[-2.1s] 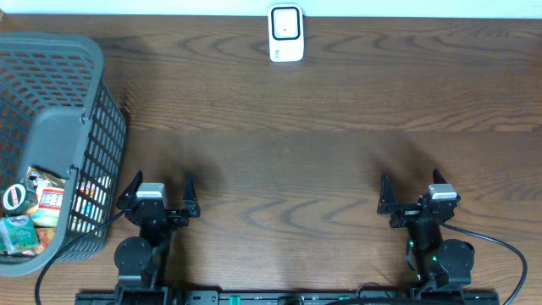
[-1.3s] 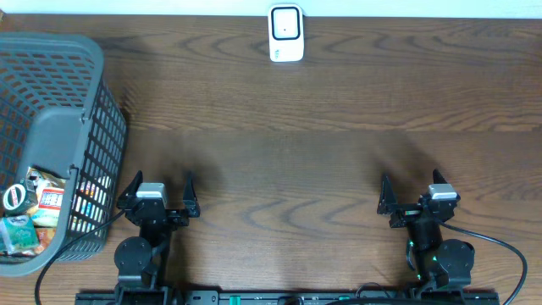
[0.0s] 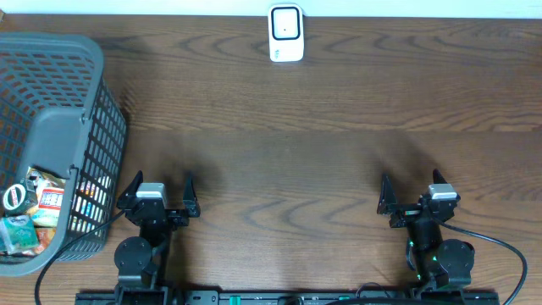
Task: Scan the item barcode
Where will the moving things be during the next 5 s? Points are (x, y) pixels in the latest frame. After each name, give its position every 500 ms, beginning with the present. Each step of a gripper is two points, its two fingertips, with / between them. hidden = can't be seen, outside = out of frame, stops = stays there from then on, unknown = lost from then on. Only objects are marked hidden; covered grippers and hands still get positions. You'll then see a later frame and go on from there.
robot's left gripper: (144, 173)/(189, 173) (162, 170)/(204, 176) (138, 155)/(190, 171) (88, 85)/(154, 88) (91, 71)/(153, 70) (16, 110)/(69, 80) outside (8, 203)/(32, 157) (30, 212)/(52, 169) (48, 222)/(64, 181) (57, 225)/(73, 185)

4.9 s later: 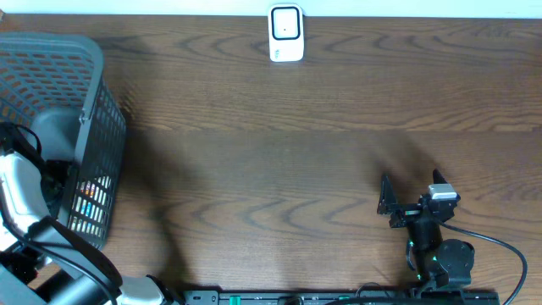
yellow snack bag: (68, 201) (68, 203) (65, 203) (40, 169) (27, 123) (107, 98) (210, 78) (274, 98) (302, 116) (307, 119) (307, 119)
robot's left gripper: (56, 225)/(71, 185) (69, 221)/(79, 198) (68, 210)/(70, 204) (19, 168)/(20, 164) (3, 114)/(3, 112) (74, 78)/(75, 77) (220, 83)/(222, 82) (278, 111)/(279, 110) (285, 118)/(301, 112) (264, 95)/(283, 90) (81, 86)/(113, 63)

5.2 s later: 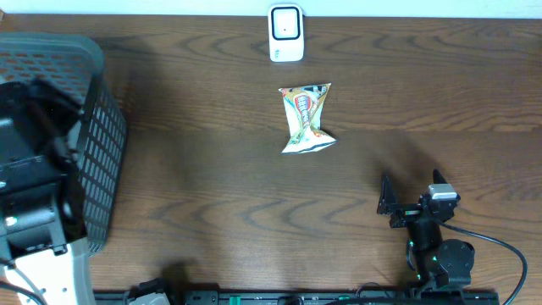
teal tissue pack: hidden hidden hidden (22, 236) (22, 236) (22, 236) hidden hidden (69, 80) hidden hidden
robot's left gripper: (3, 118)/(33, 85) outside outside/(24, 190) (8, 236)/(41, 209) outside/(31, 213) (10, 243)/(39, 218) (24, 238)/(27, 235) (23, 230)/(25, 228) (13, 114)/(15, 111) (158, 59)/(160, 59) (265, 85)/(266, 85)

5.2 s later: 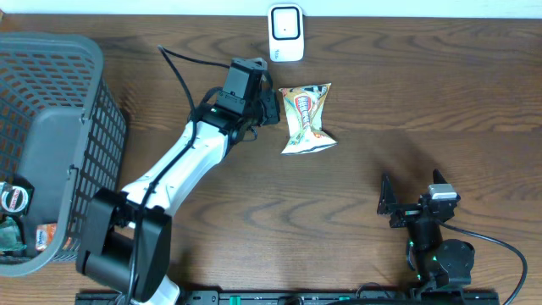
orange tissue pack: (52, 236) (52, 236) hidden (52, 236) hidden hidden hidden hidden hidden (57, 143) (154, 82)
robot's left gripper: (272, 102)/(273, 102) (234, 79)/(250, 78) (45, 98)/(83, 72) (3, 192)/(27, 154) (22, 221)/(53, 185) (36, 232)/(66, 197) (52, 233)/(69, 211) (59, 236)/(64, 230) (56, 222)/(58, 220) (8, 143)/(9, 141) (160, 63)/(162, 63)

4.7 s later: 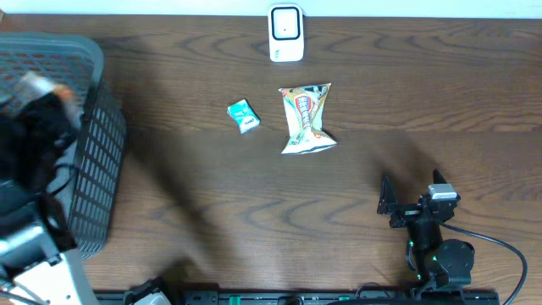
orange tissue pack: (65, 101) (213, 69) (238, 91) (263, 113) (278, 126) stops
robot's left gripper: (58, 94)/(60, 92) (223, 74)/(225, 74) (274, 110)/(276, 110) (266, 109)/(285, 110) (210, 59)/(236, 59) (28, 93)/(83, 63) outside outside/(20, 191) outside/(18, 217) outside/(13, 212) outside

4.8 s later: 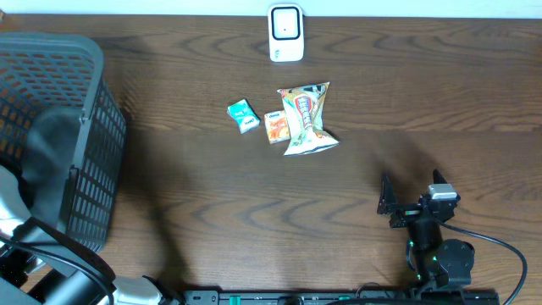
robot's left gripper: outside/(4, 217) outside/(0, 214) outside/(5, 215) outside outside outside/(2, 219) outside/(17, 209) (0, 212)/(20, 184) (31, 233)/(45, 206) (38, 228)/(39, 225) (28, 211)/(29, 209)

